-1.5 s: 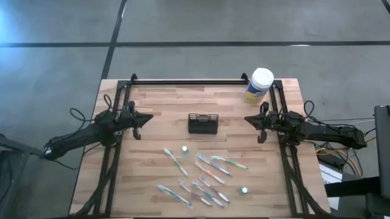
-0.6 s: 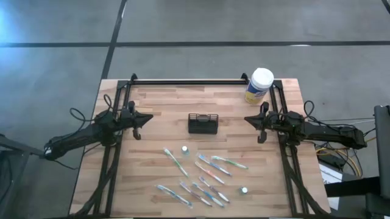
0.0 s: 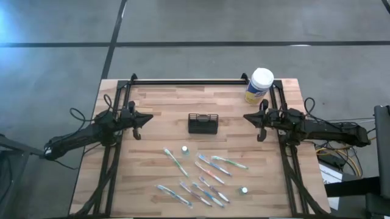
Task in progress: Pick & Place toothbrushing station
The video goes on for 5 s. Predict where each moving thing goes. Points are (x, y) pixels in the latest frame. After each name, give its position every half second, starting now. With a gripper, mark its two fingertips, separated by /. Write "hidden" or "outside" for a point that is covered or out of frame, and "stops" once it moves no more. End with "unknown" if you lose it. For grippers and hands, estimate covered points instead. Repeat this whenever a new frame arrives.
robot's right gripper: (243, 116)/(243, 116) (235, 123)/(235, 123) (253, 156)/(253, 156) (254, 176)/(256, 173) (246, 187)/(253, 180) (242, 195)/(249, 188) (241, 197)/(248, 190) (242, 196)/(249, 189) (242, 195)/(249, 188) (244, 194)/(247, 190) (242, 190)/(244, 187)

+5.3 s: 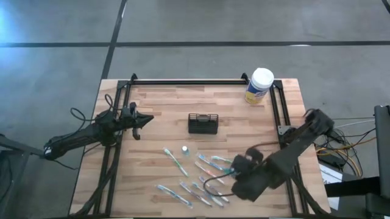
teal toothpaste tube: (231, 172) (235, 151) (238, 135) (237, 135) (233, 125) (228, 112) hidden (198, 120) (199, 121) hidden hidden
robot's right gripper: (235, 172)/(236, 169) (244, 143)/(245, 139) (245, 140)/(245, 136) (243, 141)/(243, 138) (240, 125)/(241, 121) (218, 115)/(219, 112) (204, 124)/(204, 120) (204, 121)/(204, 118) (205, 122)/(205, 119) (206, 124)/(205, 121) (208, 126)/(208, 123)

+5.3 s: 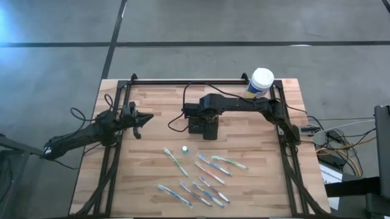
robot's left gripper: (153, 116)/(153, 117) (153, 116)/(153, 117) (153, 116)/(153, 117) (153, 116)/(153, 117) (153, 116)/(153, 117) (153, 116)/(153, 117) (153, 117)/(153, 117) (153, 116)/(153, 117) (152, 115)/(152, 116) (167, 115)/(167, 115) (181, 133)/(180, 137)
robot's right gripper: (208, 127)/(208, 124) (205, 125)/(205, 122) (204, 126)/(203, 123) (203, 126)/(203, 121) (203, 124)/(202, 119) (190, 121)/(189, 115) (230, 115)/(230, 112) (244, 121)/(244, 120) (247, 117)/(247, 117) stops

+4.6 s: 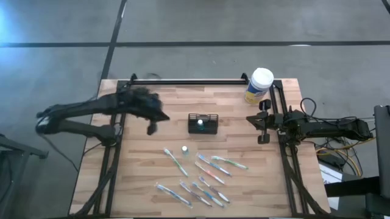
teal toothpaste tube: (185, 151) (185, 151) (185, 151) (185, 151) (185, 151) (185, 150) (178, 144) (171, 139) (168, 133) (173, 126) (191, 116)
robot's left gripper: (169, 119)/(169, 120) (183, 138)/(181, 143) (187, 144)/(184, 151) (188, 145)/(185, 151) (188, 146)/(185, 151) (188, 148)/(186, 152) (187, 145)/(184, 149) (167, 133)/(166, 137) (161, 131)/(160, 135) (167, 120)/(167, 124) (191, 111)/(191, 115)

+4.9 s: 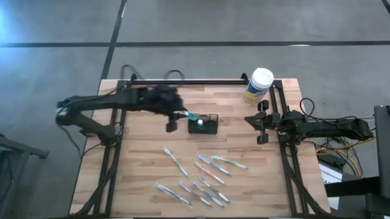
teal toothpaste tube: (190, 116) (196, 118) (202, 121) (205, 123) (205, 125) stops
robot's left gripper: (187, 110)/(187, 114) (203, 114)/(202, 118) (204, 117)/(204, 121) (206, 119)/(205, 123) (207, 122)/(206, 126) (208, 122)/(207, 125) (209, 121)/(208, 124) (209, 122)/(208, 126) (209, 121)/(208, 127) (199, 118)/(197, 125) (171, 110)/(171, 111)

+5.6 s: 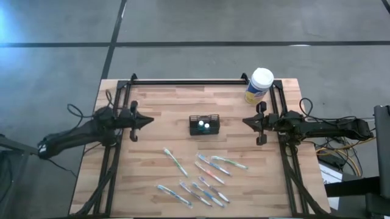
green and white toothbrush: (230, 162) (230, 162) (230, 162) (230, 162) (233, 163) (232, 157) (230, 145) (236, 133) (243, 124) (233, 114) (219, 109)
robot's right gripper: (242, 121)/(242, 120) (236, 126)/(236, 125) (230, 147)/(230, 147) (222, 164)/(223, 159) (225, 162)/(226, 157) (224, 157)/(224, 156) (216, 144)/(216, 144) (237, 130)/(237, 130) (246, 121)/(246, 121) (231, 109)/(231, 109) (217, 103)/(217, 103)

